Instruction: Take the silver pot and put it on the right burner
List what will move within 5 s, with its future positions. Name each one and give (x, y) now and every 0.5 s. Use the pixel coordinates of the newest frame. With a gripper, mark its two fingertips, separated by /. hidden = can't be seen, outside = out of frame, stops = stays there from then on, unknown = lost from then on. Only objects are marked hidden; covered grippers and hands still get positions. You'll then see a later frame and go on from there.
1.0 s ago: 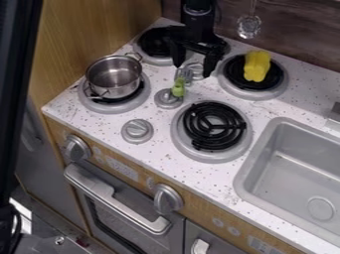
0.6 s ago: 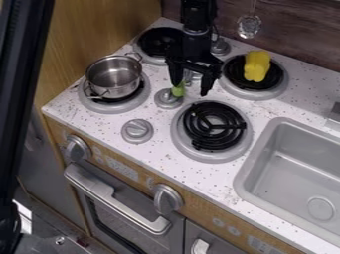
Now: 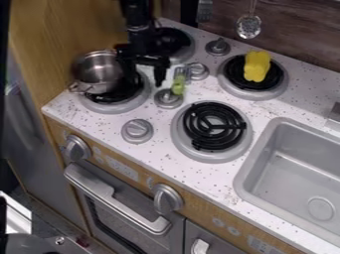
silver pot: (98, 73) (96, 72) (96, 72) (96, 72) (95, 72) (101, 72) (105, 70) (157, 84) (188, 104) (198, 113) (208, 121)
spatula with green handle: (181, 80) (181, 80) (181, 80) (181, 80) (181, 80) (181, 80) (181, 80) (191, 82) (193, 85) stops
black robot gripper: (131, 82)/(158, 86) (135, 67)/(161, 71) (124, 61)/(150, 67) (115, 63)/(141, 70) (112, 73)/(139, 81) (121, 78)/(130, 80) (126, 77)/(131, 79) (175, 82)/(179, 83) (208, 107)/(212, 108) (214, 111)/(228, 117) (221, 116)/(243, 125)

